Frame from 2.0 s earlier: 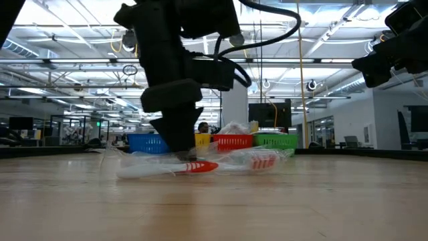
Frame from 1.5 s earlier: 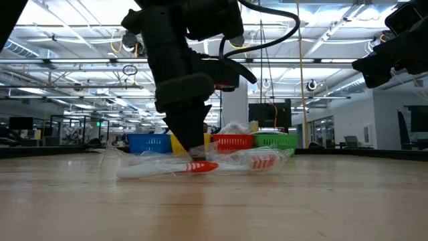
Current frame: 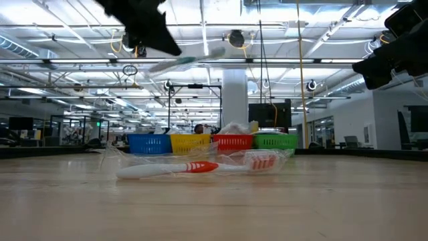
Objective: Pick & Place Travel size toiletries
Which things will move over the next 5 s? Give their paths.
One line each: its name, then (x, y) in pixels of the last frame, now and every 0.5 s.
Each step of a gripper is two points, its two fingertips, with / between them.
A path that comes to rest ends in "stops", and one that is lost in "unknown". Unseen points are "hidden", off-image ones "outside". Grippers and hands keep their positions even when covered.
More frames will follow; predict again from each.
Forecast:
wrapped green and white toothbrush: (187, 61) (158, 91) (154, 110) (151, 123) (150, 131) stops
robot's left gripper: (183, 53)/(183, 53) (153, 88)/(153, 88) (155, 109)/(155, 109) (149, 126)/(149, 126) (147, 132)/(147, 132) (144, 133)/(151, 131) (165, 104)/(175, 100) (202, 65)/(206, 57) (231, 110)/(232, 103) (207, 148)/(207, 148) (206, 172)/(209, 181)

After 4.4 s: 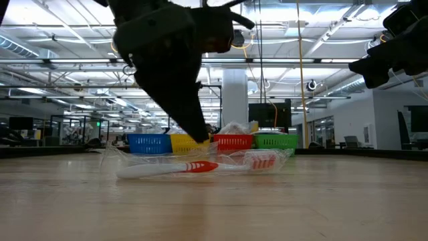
wrapped red and white toothbrush: (197, 165) (197, 165) (194, 164) (200, 124) (201, 82) (169, 83) (162, 86) (162, 99) (167, 122) (166, 130) (167, 132)
robot's left gripper: (206, 137)/(208, 137) (209, 173)/(212, 180) (198, 177)/(200, 183) (205, 174)/(206, 174) (214, 86)/(214, 86) (179, 80)/(180, 80) (168, 78)/(169, 77) (173, 88)/(174, 87) (171, 121)/(172, 121) (169, 129)/(172, 128) (172, 129)/(183, 125)

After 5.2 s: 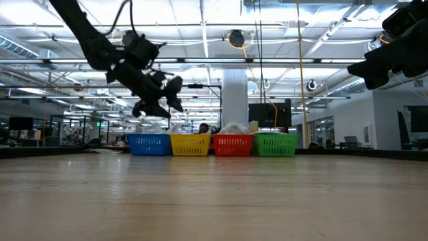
robot's left gripper: (173, 119)/(184, 114) (172, 69)/(177, 55) (144, 19)/outside (125, 40)/(118, 24) (113, 38)/(103, 22) (107, 44)/(96, 30) (108, 48)/(99, 34) (111, 50)/(102, 37) (111, 63)/(104, 52) (111, 68)/(103, 58) (111, 68)/(103, 58)
robot's right gripper: (363, 54)/(347, 66) (363, 54)/(347, 66) (363, 54)/(347, 66) (363, 54)/(347, 66) (363, 54)/(347, 66) (363, 54)/(347, 66) (363, 54)/(347, 66) (363, 54)/(347, 66) (363, 54)/(347, 66) (372, 47)/(353, 61) (368, 42)/(348, 56)

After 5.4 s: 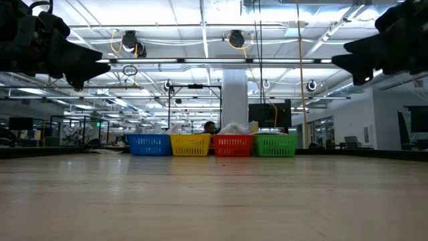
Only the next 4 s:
robot's left gripper: (111, 68)/(103, 58) (111, 69)/(103, 59) (111, 70)/(103, 59) (112, 76)/(105, 68) stops
robot's right gripper: (343, 61)/(332, 70) (340, 72)/(330, 81) stops

